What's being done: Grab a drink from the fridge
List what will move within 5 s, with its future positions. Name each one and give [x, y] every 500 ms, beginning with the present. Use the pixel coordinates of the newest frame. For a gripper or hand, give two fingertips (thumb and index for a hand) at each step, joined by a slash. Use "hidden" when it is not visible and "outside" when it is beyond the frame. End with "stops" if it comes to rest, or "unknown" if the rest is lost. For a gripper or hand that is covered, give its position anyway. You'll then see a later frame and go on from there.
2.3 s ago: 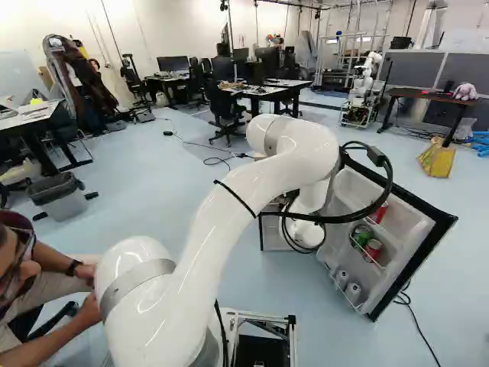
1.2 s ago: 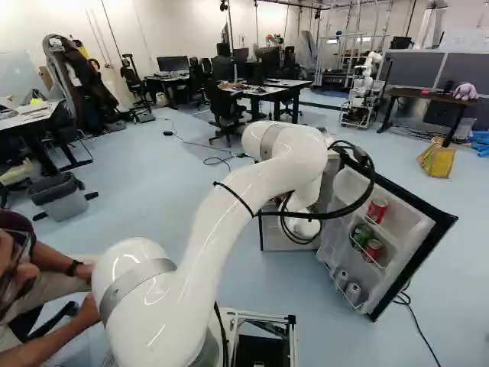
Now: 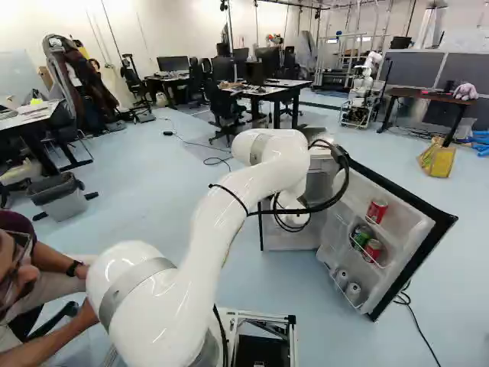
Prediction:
robot gripper: [275, 193]/[306, 194] [275, 191]/[304, 192] [275, 191]/[304, 192] [277, 191]/[301, 192] [281, 191]/[296, 192] [283, 191]/[293, 192] [283, 191]/[293, 191] [283, 190]/[293, 191] [283, 190]/[295, 190] stops
hand on the left: [96, 296]/[109, 307] [96, 296]/[109, 307] [96, 297]/[109, 307] [96, 298]/[109, 308] [96, 298]/[109, 308] [96, 298]/[109, 308] [96, 298]/[109, 308] [96, 298]/[109, 308] [96, 296]/[108, 306] [89, 296]/[102, 306] [62, 303]/[79, 308]
hand on the right: [92, 284]/[105, 286] [92, 284]/[105, 286] [92, 284]/[105, 286] [92, 285]/[105, 286] [92, 285]/[105, 287] [92, 285]/[105, 287] [92, 285]/[105, 287] [92, 285]/[105, 287] [90, 285]/[105, 288] [84, 288]/[101, 290] [59, 293]/[83, 295]

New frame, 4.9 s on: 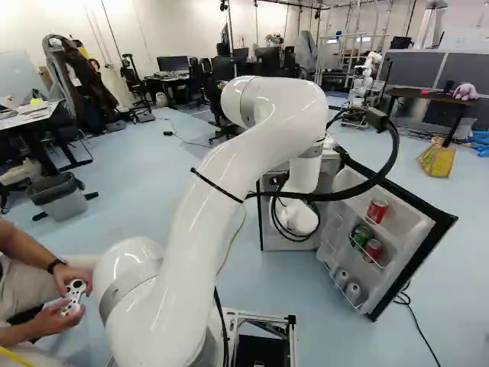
silver game controller: [73, 297] [52, 300] stops
robot gripper: [286, 190]/[298, 190] [286, 190]/[299, 191] [283, 189]/[297, 190] [280, 185]/[294, 186] [279, 181]/[294, 181] [279, 176]/[293, 176] [279, 170]/[294, 171] [280, 163]/[295, 164] [281, 155]/[295, 156] [282, 148]/[297, 149] [283, 141]/[298, 141]
hand on the left: [68, 301]/[84, 307] [44, 306]/[62, 310] [42, 303]/[59, 308] stops
hand on the right: [64, 293]/[88, 294] [44, 293]/[69, 296] [42, 292]/[64, 295] [44, 293]/[65, 296] [45, 292]/[65, 296] stops

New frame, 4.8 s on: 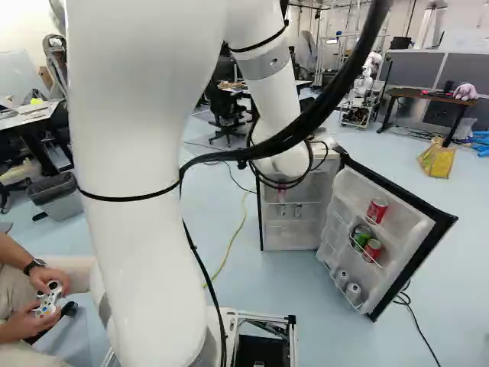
robot gripper: [283, 144]/[297, 144] [284, 138]/[298, 139] [285, 135]/[298, 136] [285, 135]/[298, 136] [286, 135]/[298, 136] [286, 137]/[298, 138] [286, 139]/[298, 140] [285, 141]/[300, 141] [279, 141]/[306, 141] [275, 141]/[310, 141] [276, 142]/[312, 143]
hand on the right: [47, 292]/[65, 294] [48, 292]/[65, 295] [49, 291]/[65, 295] [50, 290]/[65, 295] [51, 288]/[65, 295] [52, 288]/[65, 295] [51, 289]/[65, 295] [50, 289]/[65, 295] [46, 290]/[66, 295] [41, 292]/[66, 295] [36, 296]/[65, 295]

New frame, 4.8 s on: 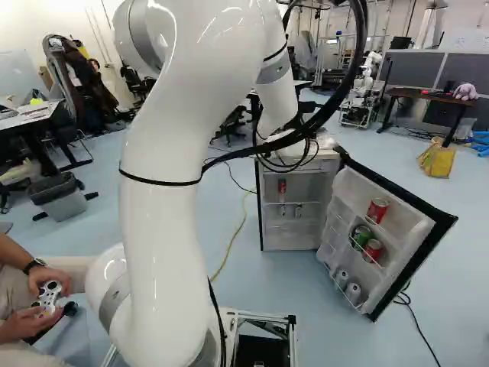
robot gripper: [274, 141]/[310, 141] [277, 144]/[316, 144] [291, 148]/[332, 150] [307, 151]/[350, 155] [323, 155]/[368, 160] [340, 158]/[385, 165] [352, 160]/[399, 169] [362, 162]/[409, 174] [370, 164]/[414, 180] [375, 167]/[417, 185] [381, 168]/[420, 189]

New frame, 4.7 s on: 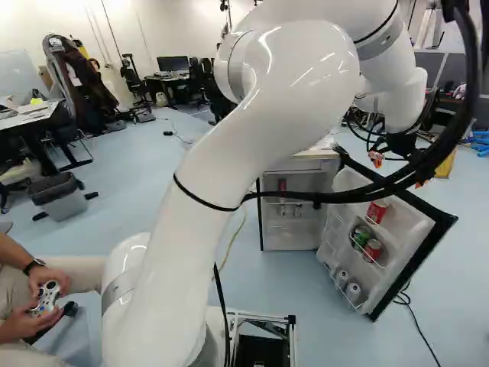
mini fridge door: [379, 235] [379, 235] [379, 235] [379, 235] [379, 235] [379, 235] [378, 235] [376, 236] [371, 238] [363, 239] [353, 240]
robot gripper: [377, 167]/[418, 187] [383, 169]/[422, 190] [389, 170]/[426, 192] [393, 173]/[429, 195] [390, 179]/[425, 201] [390, 180]/[425, 202] [389, 182]/[425, 205] [388, 185]/[424, 209] [386, 188]/[421, 214] [381, 191]/[416, 219] [375, 194]/[409, 222]

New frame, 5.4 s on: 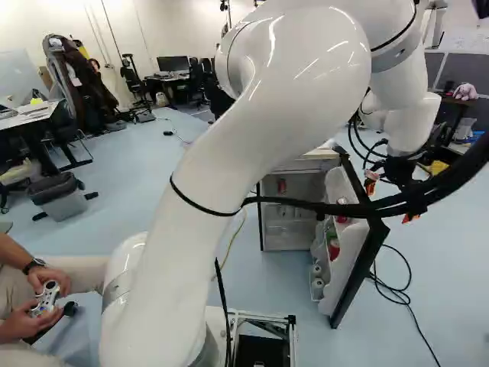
mini fridge door: [346, 240] [335, 239] [327, 236] [319, 234] [314, 231] [311, 229] [309, 226] [307, 223] [306, 221] [304, 219] [303, 217]
silver game controller: [47, 299] [47, 299] [47, 299] [47, 299] [47, 299] [47, 299] [45, 299] [37, 299] hidden hidden hidden
robot gripper: [369, 195]/[403, 223] [359, 193]/[392, 222] [349, 194]/[381, 222] [340, 195]/[370, 221] [330, 195]/[359, 220] [320, 195]/[349, 219] [311, 195]/[339, 218] [301, 195]/[328, 217] [293, 193]/[321, 214] [286, 191]/[314, 210] [279, 189]/[307, 206]
hand on the left: [37, 302]/[60, 307] [37, 302]/[60, 307] [37, 302]/[60, 307] [37, 302]/[60, 307] [38, 301]/[60, 307] [38, 302]/[60, 307] [37, 302]/[58, 307] [29, 302]/[48, 307] outside outside outside

